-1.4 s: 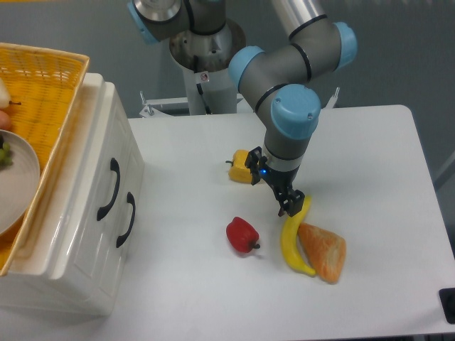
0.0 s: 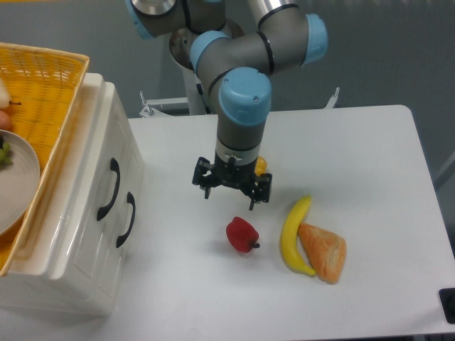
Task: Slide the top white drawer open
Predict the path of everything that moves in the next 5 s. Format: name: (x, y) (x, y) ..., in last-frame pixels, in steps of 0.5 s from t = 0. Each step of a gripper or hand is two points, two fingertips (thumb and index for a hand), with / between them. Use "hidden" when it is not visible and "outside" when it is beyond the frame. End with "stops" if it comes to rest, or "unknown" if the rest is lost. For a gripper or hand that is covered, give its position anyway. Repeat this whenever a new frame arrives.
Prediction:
gripper: (250, 206)/(209, 196) (230, 207)/(189, 197) (212, 206)/(170, 199) (205, 203)/(162, 196) (190, 202)/(147, 195) (180, 201)/(138, 192) (173, 202)/(130, 191) (164, 198)/(121, 189) (160, 197)/(117, 188) stops

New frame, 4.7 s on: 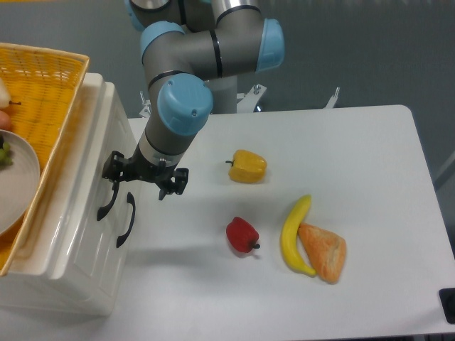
top white drawer: (88, 183) (88, 183) (88, 183) (88, 183) (88, 183) (88, 183) (88, 183) (92, 183) (95, 183) (98, 183) (102, 183)
gripper: (159, 196)/(116, 187) (158, 195)/(116, 186) (155, 195)/(112, 185) (154, 197)/(111, 186) (156, 197)/(113, 187) (156, 197)/(113, 188) (157, 200)/(114, 190) (158, 200)/(116, 191) (165, 201)/(122, 192) (170, 202)/(128, 193) (180, 202)/(138, 193)

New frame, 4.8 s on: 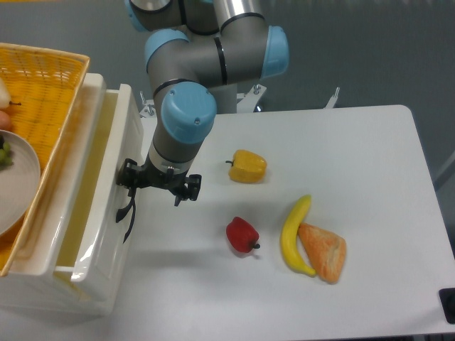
top white drawer: (100, 183) (105, 183) (110, 183) (116, 183) (120, 183) (122, 183) (125, 183) (130, 183) (136, 183) stops
human hand: outside outside outside outside outside outside (48, 327)/(26, 319) (49, 322)/(31, 312) stops
gripper: (174, 202)/(132, 193) (186, 202)/(144, 194) (198, 202)/(156, 193) (209, 200)/(168, 190) (217, 200)/(176, 190) (221, 198)/(179, 189) (228, 197)/(187, 188) (235, 195)/(194, 184) (251, 197)/(211, 187) (246, 199)/(206, 189) (251, 196)/(212, 186)

